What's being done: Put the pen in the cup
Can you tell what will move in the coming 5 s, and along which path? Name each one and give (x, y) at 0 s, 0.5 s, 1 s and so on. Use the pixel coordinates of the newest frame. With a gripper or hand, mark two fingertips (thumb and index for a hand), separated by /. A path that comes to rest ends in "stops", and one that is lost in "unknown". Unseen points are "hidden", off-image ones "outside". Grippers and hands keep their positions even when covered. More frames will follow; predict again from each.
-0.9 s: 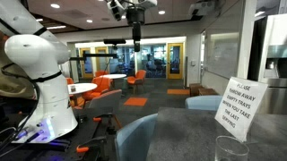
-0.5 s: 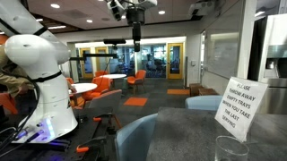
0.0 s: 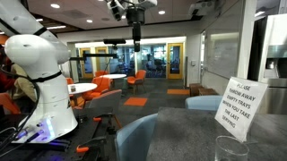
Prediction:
human hand: outside outside outside outside outside (24, 87)/(29, 91) (11, 93)/(9, 97) (5, 96)/(2, 101) outside (1, 98)/(0, 102) (2, 96)/(0, 102)
gripper: (138, 51)/(137, 52) (139, 51)/(138, 52) (156, 53)/(160, 51) (177, 85)/(184, 78) (199, 128)/(202, 112) (199, 129)/(202, 113) outside/(212, 155) outside outside outside outside

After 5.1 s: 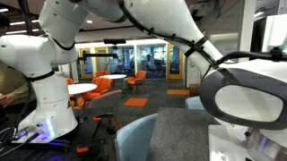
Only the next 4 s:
green pen: hidden hidden (271, 159) (258, 140) (252, 128) (244, 131) (236, 137) (230, 141) (230, 141)
clear glass cup: hidden (231, 152) (231, 152) (226, 146) stops
gripper: outside outside outside (274, 140)/(272, 138) (268, 127)/(266, 125) (256, 115)/(254, 113) (249, 126)/(248, 124) (243, 132)/(239, 127) (231, 125)/(224, 114)

